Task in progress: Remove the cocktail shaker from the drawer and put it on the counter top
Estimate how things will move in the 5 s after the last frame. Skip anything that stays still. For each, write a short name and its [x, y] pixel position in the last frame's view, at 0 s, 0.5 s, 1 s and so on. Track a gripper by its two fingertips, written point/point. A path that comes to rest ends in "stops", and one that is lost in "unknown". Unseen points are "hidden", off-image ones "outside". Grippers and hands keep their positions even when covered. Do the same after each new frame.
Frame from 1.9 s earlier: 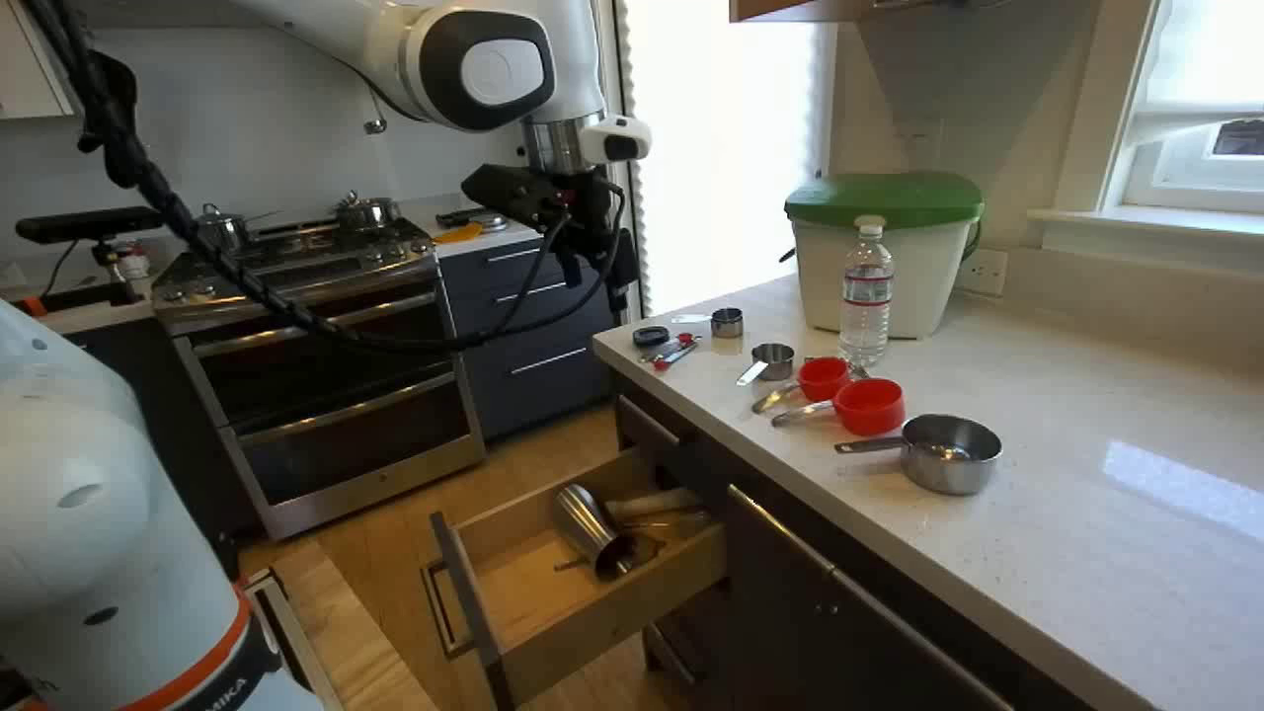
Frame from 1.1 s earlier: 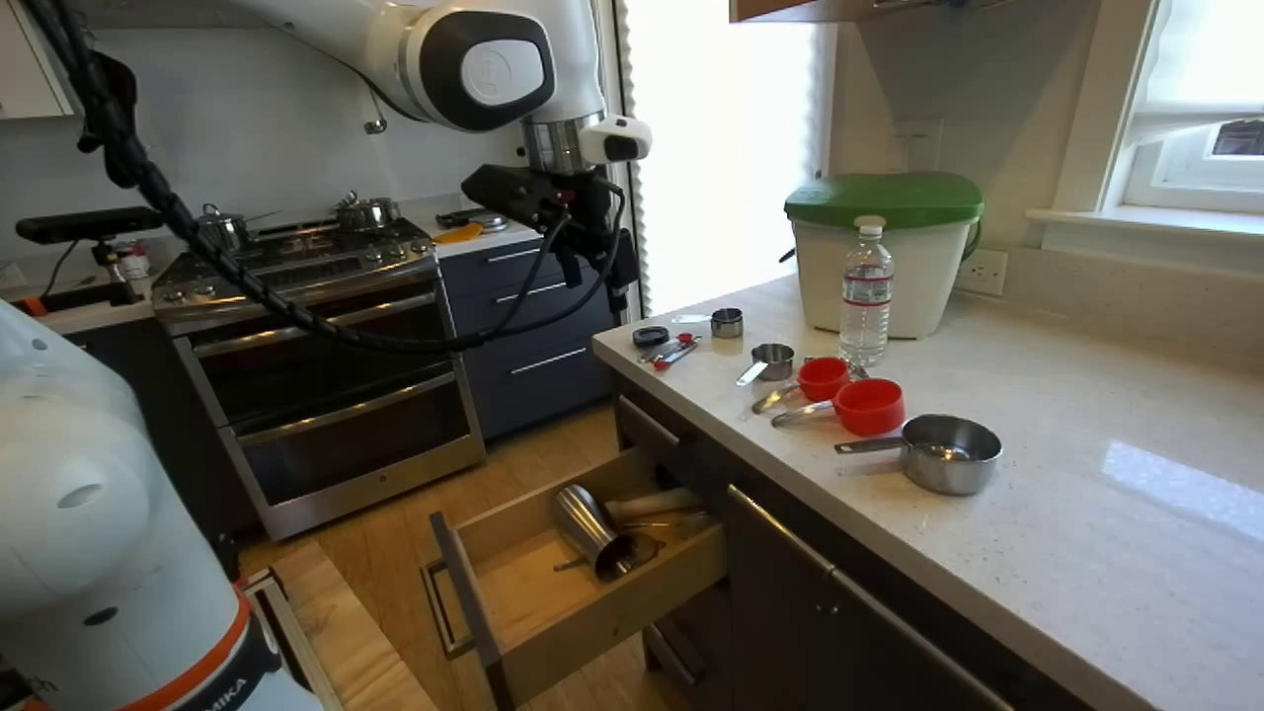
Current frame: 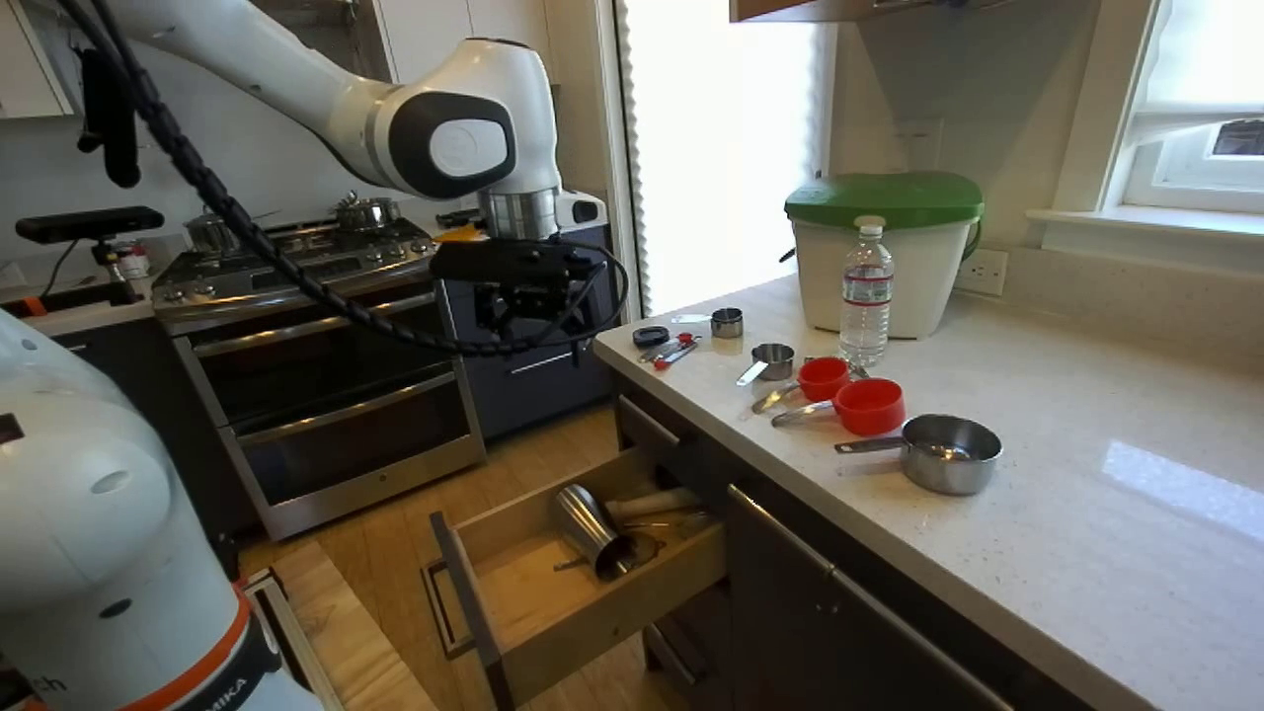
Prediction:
gripper: [578, 364]/[514, 359] [568, 379]/[503, 382] [557, 398]/[493, 414] [556, 419]/[501, 448] [558, 464]/[504, 497] [554, 482]/[499, 513] [559, 474]/[509, 507] [574, 487]/[530, 523] [598, 506]/[556, 542] [614, 513]/[574, 549] [622, 520]/[582, 556]

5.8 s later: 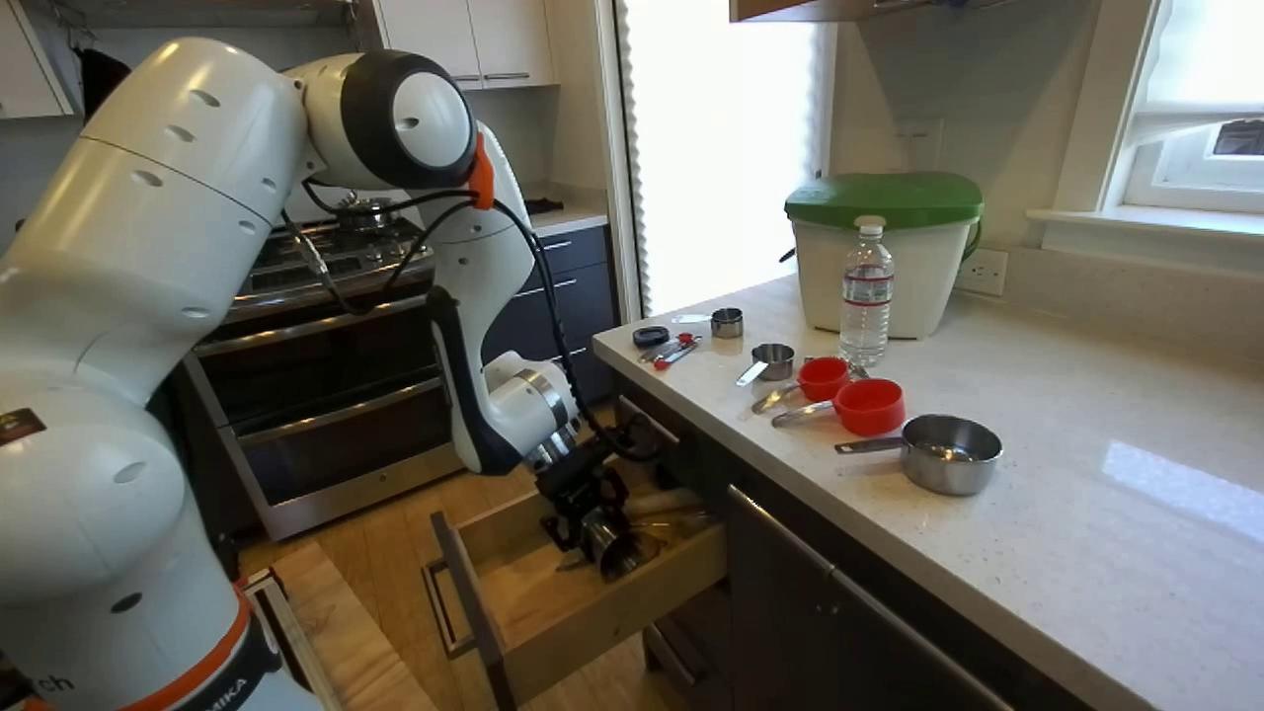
stainless steel cocktail shaker: [598, 531] [616, 482] [625, 421] [627, 367] [624, 330] [624, 296] [645, 316] [663, 318] [666, 327] [668, 337] [676, 339]
gripper: [626, 525]/[595, 556] [641, 474]/[612, 508] [654, 418]/[629, 456] [644, 312]/[629, 349] [635, 256]/[631, 292] [639, 263]/[631, 300] [672, 295]/[646, 330] [695, 293]/[660, 327] [694, 317]/[651, 348] [695, 325]/[651, 354] [704, 327]/[663, 357]

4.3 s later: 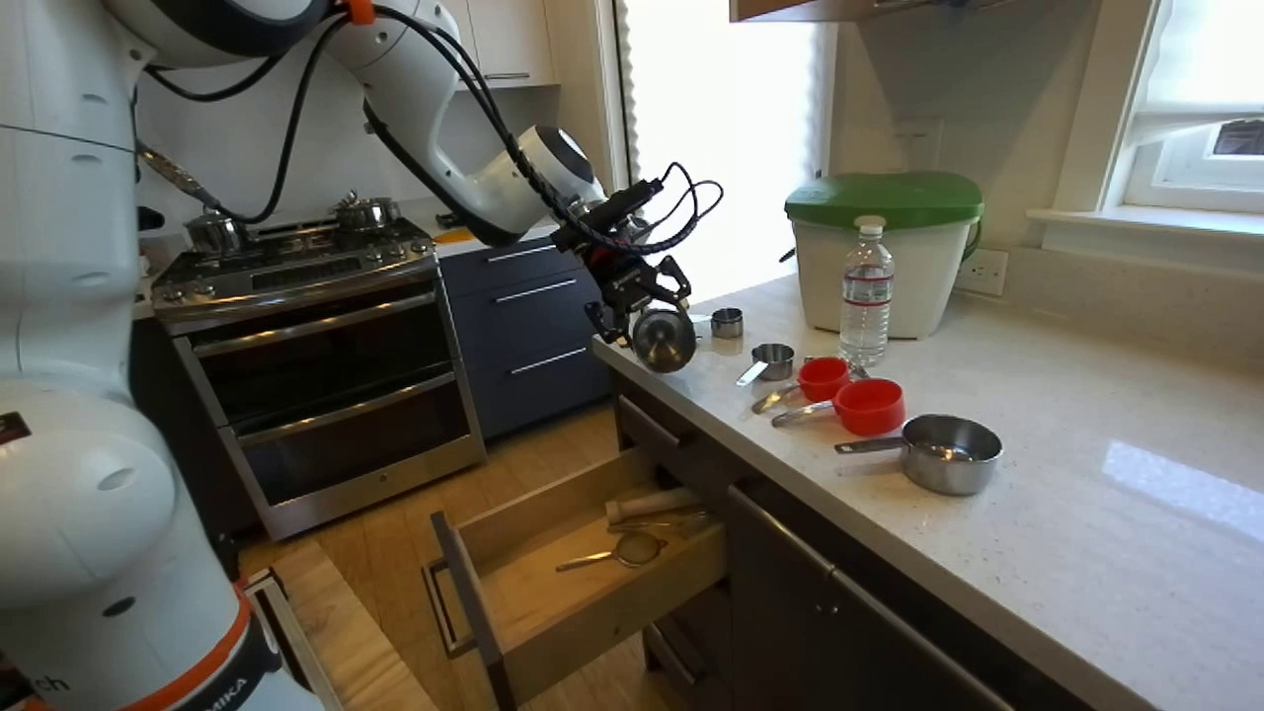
stainless steel cocktail shaker: [664, 336] [672, 338] [677, 340] [676, 342] [681, 344] [691, 344] [706, 340] [715, 338] [720, 339] stops
gripper: [692, 326]/[646, 355] [702, 325]/[659, 354] [705, 328]/[663, 358] [699, 333]/[657, 360] [697, 345]/[655, 364] [710, 347]/[671, 361] [722, 346]/[685, 359] [731, 344]/[694, 357] [737, 344]/[700, 357] [745, 336]/[701, 352] [746, 324]/[701, 341]

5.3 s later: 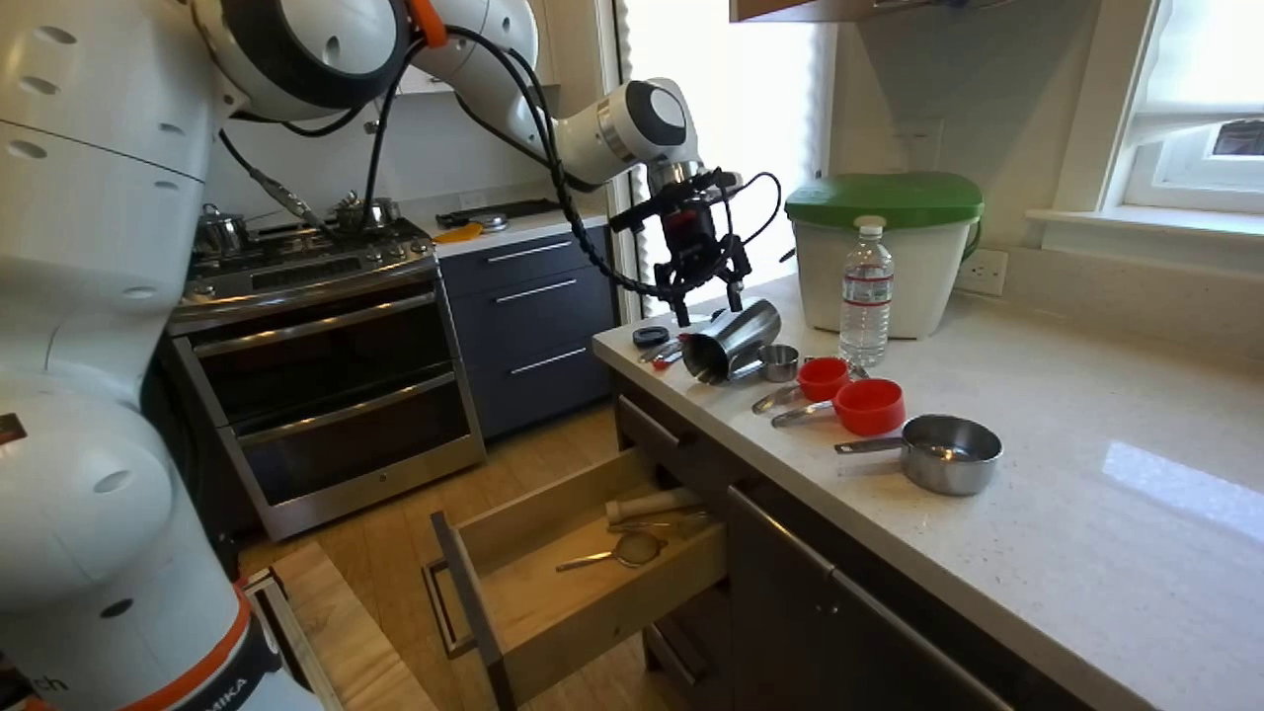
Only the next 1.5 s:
gripper: [739, 311]/[690, 326] [712, 289]/[662, 291] [715, 232]/[664, 233] [708, 216]/[651, 220]

